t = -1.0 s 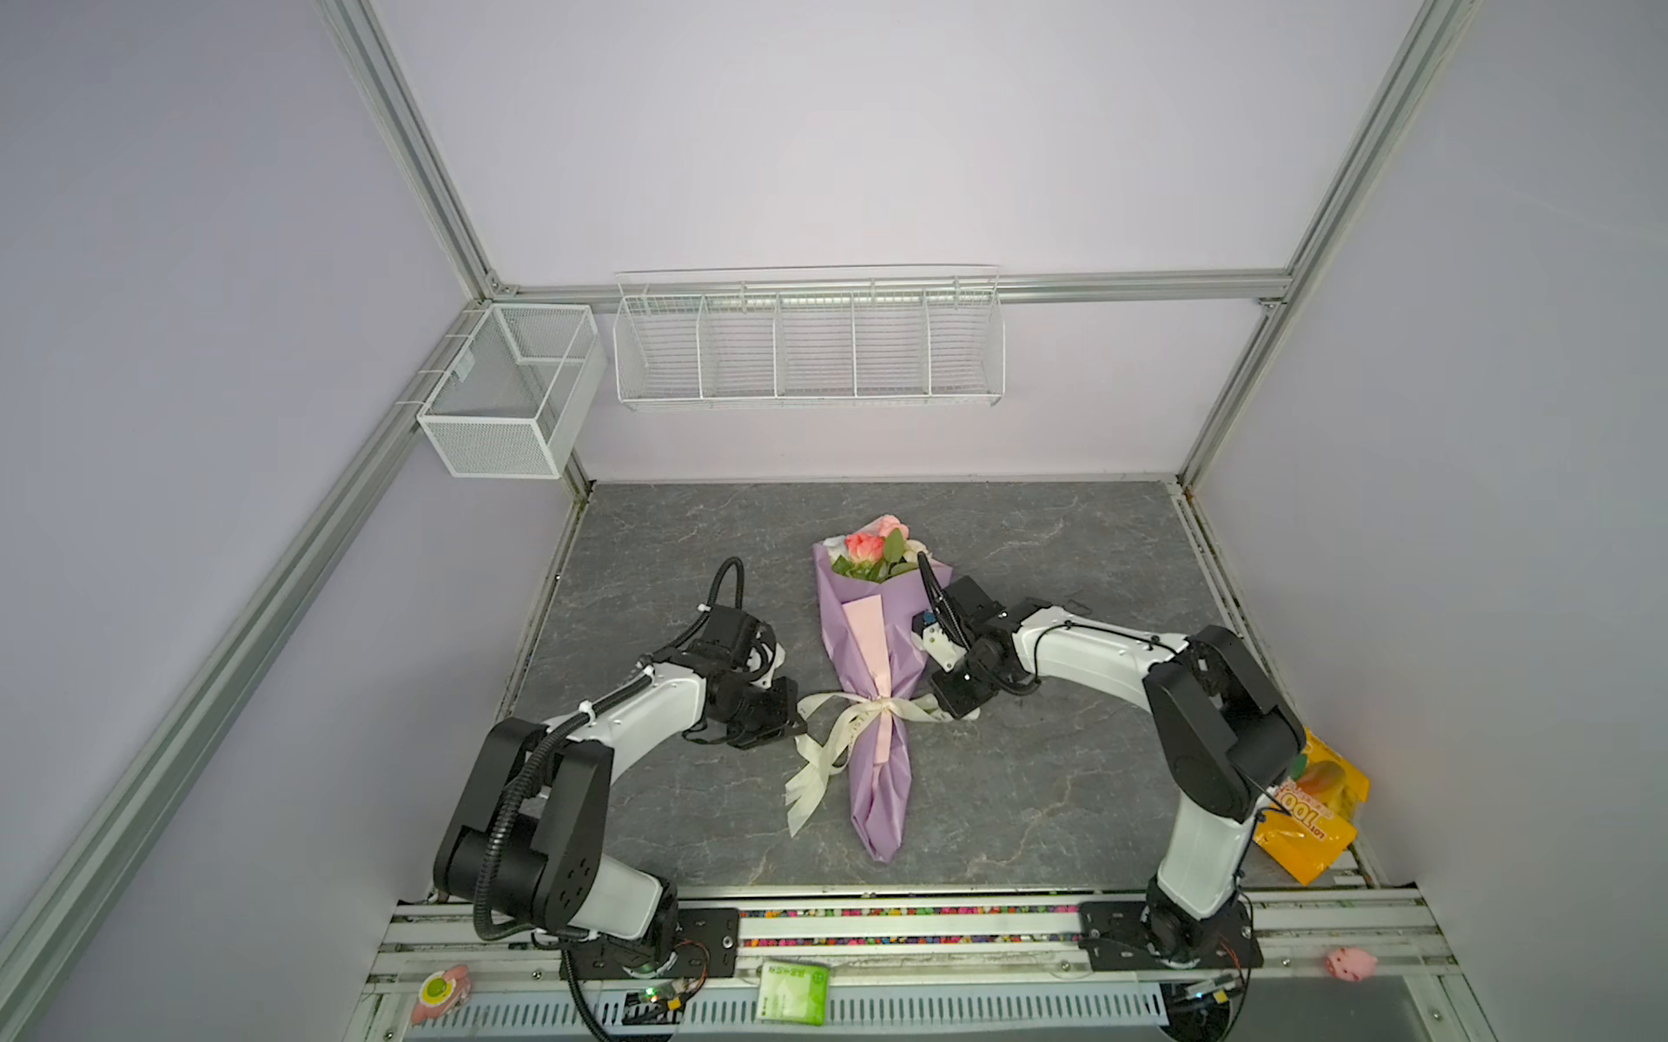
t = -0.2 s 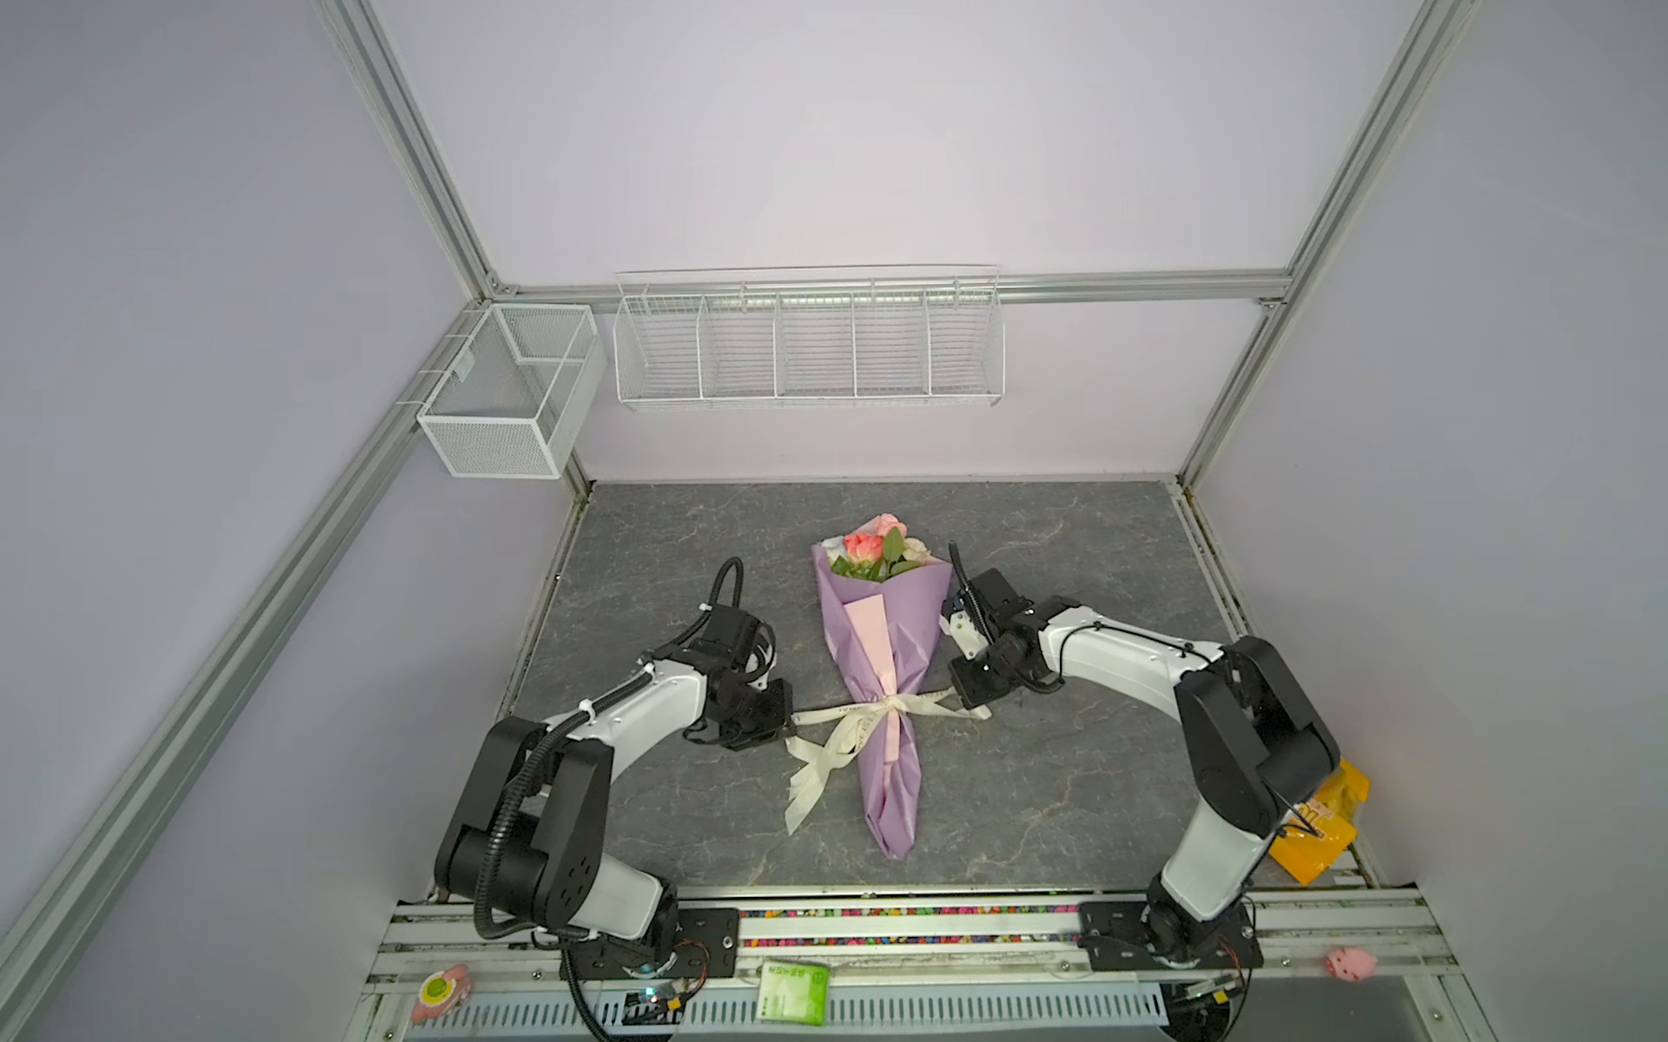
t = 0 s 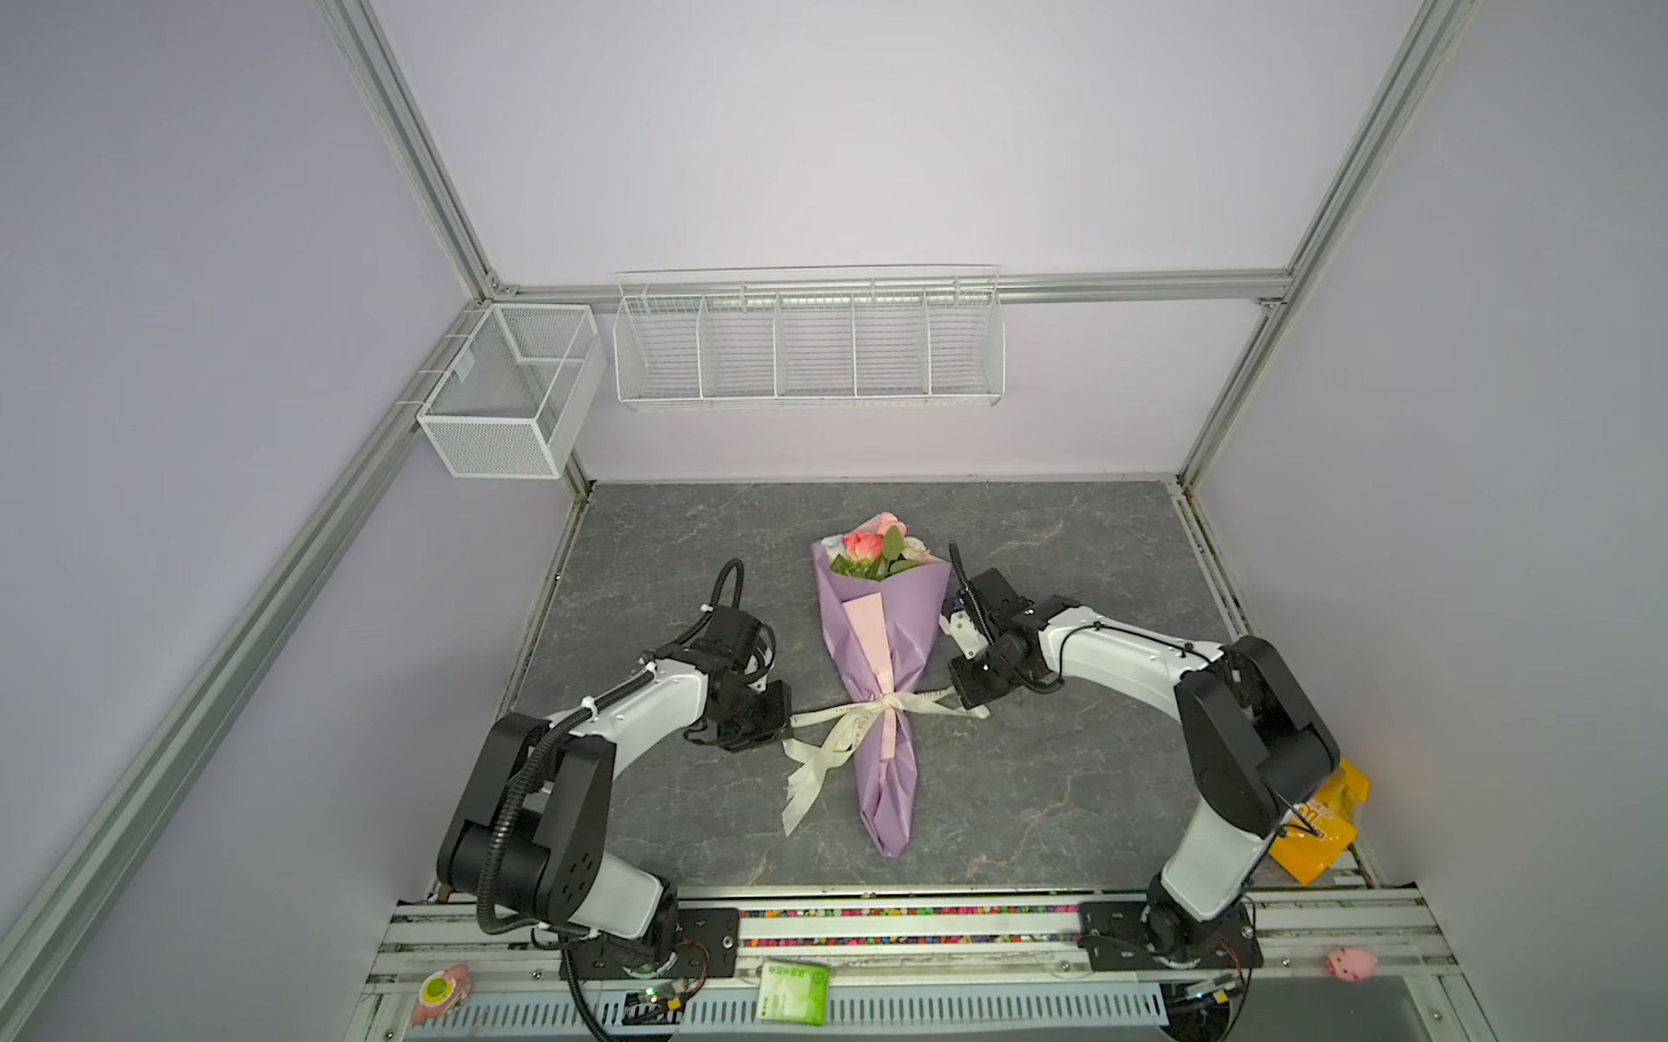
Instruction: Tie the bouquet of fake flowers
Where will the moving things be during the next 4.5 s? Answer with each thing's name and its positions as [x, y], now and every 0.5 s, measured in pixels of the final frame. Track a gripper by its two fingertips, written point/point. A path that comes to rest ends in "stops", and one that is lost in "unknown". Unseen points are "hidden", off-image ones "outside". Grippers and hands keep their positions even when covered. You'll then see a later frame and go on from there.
left gripper: [787, 729]/[790, 716] [787, 729]/[790, 716] [790, 701]/[792, 688] [810, 709]/[814, 695] [831, 718]/[836, 703] [829, 718]/[839, 706] [797, 685]/[801, 658] [727, 681]/[730, 659] [703, 672]/[711, 654] [696, 664]/[709, 649]
right gripper: [959, 698]/[970, 709] [962, 696]/[972, 706] [972, 685]/[980, 701] [976, 683]/[986, 702] [981, 681]/[993, 703] [965, 684]/[980, 707] [1057, 641]/[1058, 667] [1059, 643]/[1060, 671] [1072, 645]/[1073, 669] [1087, 643]/[1087, 664]

